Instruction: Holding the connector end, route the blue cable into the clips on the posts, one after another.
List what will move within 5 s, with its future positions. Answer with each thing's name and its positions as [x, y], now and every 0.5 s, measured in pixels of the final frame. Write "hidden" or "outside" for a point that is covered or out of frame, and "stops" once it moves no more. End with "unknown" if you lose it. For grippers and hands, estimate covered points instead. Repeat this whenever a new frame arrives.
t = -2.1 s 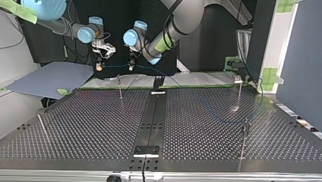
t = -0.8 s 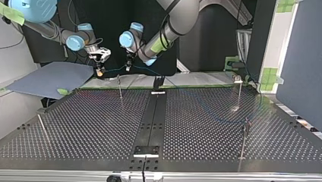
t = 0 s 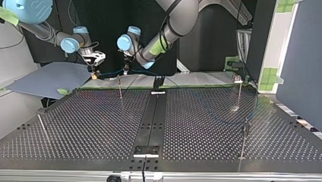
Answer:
robot's left gripper: [125, 73] [123, 75] [124, 77] [127, 82] [128, 82] [128, 85] [130, 89] [130, 91] [130, 92] [129, 90] [125, 84]
robot's right gripper: [96, 75] [96, 76] [96, 76] [97, 78] [93, 78] [95, 77] [94, 81] [94, 84] stops

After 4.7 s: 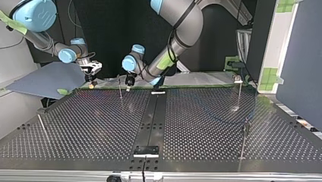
robot's left gripper: [129, 88] [126, 80] [126, 77] [122, 74] [120, 74] [120, 74] [119, 73] [119, 78] [127, 79] [130, 78] [133, 75]

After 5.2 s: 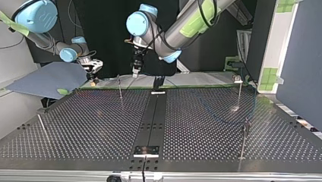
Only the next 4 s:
robot's left gripper: [135, 73] [141, 67] [149, 59] [157, 51] [161, 49] stops
robot's right gripper: [95, 82] [95, 82] [94, 82] [90, 82] [85, 86] stops

